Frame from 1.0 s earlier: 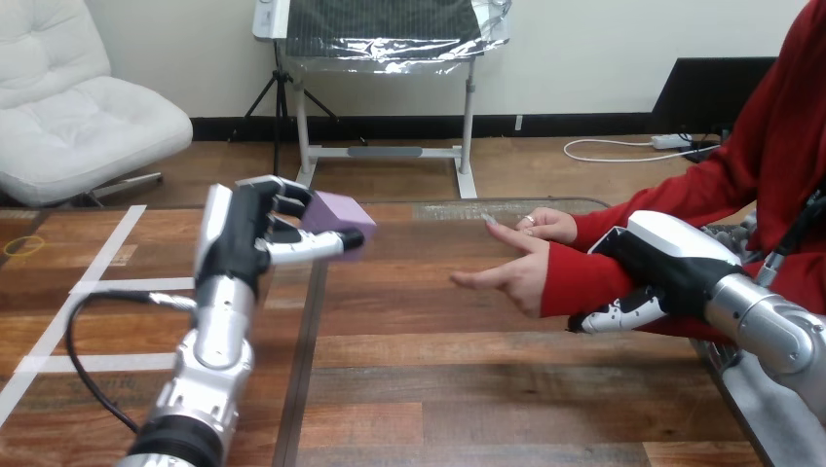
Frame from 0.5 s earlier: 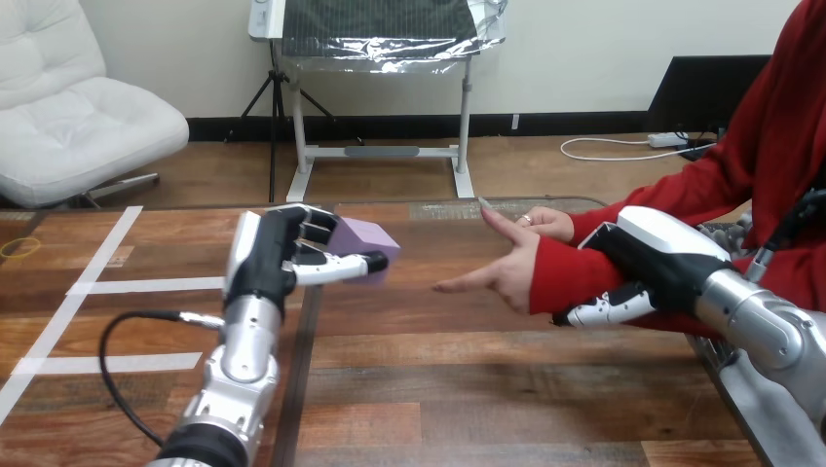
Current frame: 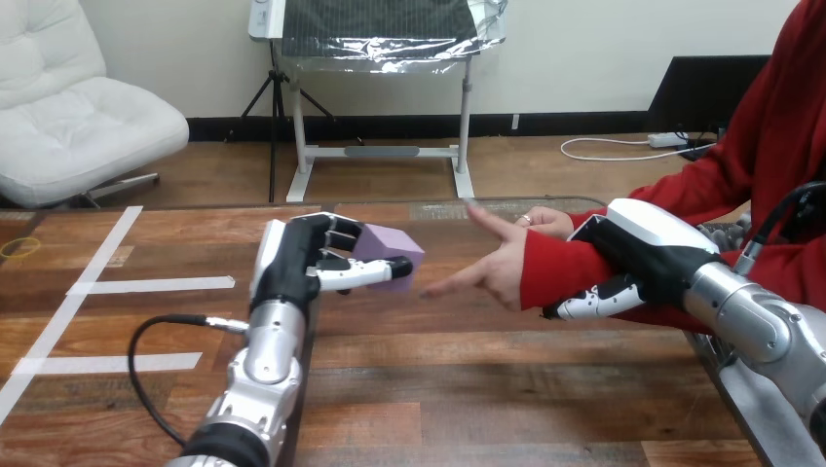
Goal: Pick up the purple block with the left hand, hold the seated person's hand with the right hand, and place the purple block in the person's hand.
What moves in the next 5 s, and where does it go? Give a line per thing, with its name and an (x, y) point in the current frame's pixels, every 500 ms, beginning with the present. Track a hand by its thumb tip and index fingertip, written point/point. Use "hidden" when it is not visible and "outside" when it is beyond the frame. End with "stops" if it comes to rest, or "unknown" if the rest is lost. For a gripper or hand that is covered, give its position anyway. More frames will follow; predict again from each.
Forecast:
purple block: (387, 257) (414, 250) (441, 237) (445, 228) (449, 227) (454, 223) (456, 223) (448, 222) (451, 239) (454, 256) (462, 281)
left robot hand: (410, 266)/(372, 233) (436, 259)/(399, 227) (465, 246)/(427, 213) (469, 236)/(431, 205) (472, 234)/(434, 203) (476, 231)/(438, 200) (481, 231)/(443, 197) (501, 206)/(449, 183) (448, 181)/(413, 164) (395, 155)/(376, 144) (358, 165)/(346, 150)
right robot hand: (543, 312)/(560, 250) (537, 312)/(555, 248) (529, 304)/(549, 243) (524, 302)/(546, 240) (526, 300)/(547, 238) (529, 298)/(550, 236) (532, 297)/(552, 235) (524, 294)/(549, 233) (511, 291)/(530, 233) (498, 287)/(511, 233) (493, 297)/(494, 248)
human hand on the left: (466, 204)/(421, 293) (450, 219)/(419, 316) (445, 204)/(432, 279) (447, 196)/(439, 271) (449, 195)/(442, 269) (453, 194)/(445, 266) (458, 195)/(449, 264) (457, 192)/(445, 262) (453, 208)/(451, 278) (450, 224)/(456, 295) (456, 248)/(466, 320)

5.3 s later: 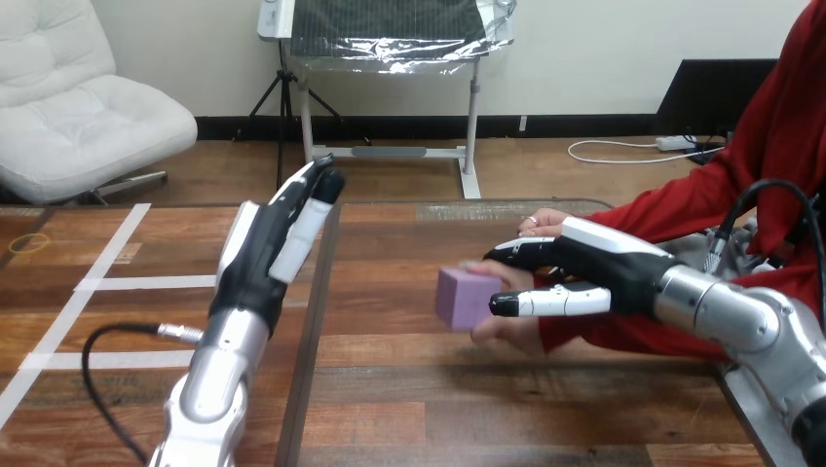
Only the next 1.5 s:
purple block: (467, 298) (484, 325) (498, 319) (506, 311)
left robot hand: (338, 177)/(329, 157) (303, 191)/(314, 172) (267, 234)/(301, 217) (245, 271)/(296, 264)
right robot hand: (490, 304)/(484, 258) (492, 303)/(484, 259) (504, 281)/(497, 228) (518, 261)/(508, 199)
human hand on the left: (461, 264)/(472, 337) (478, 291)/(489, 366) (498, 286)/(497, 362) (511, 281)/(501, 353)

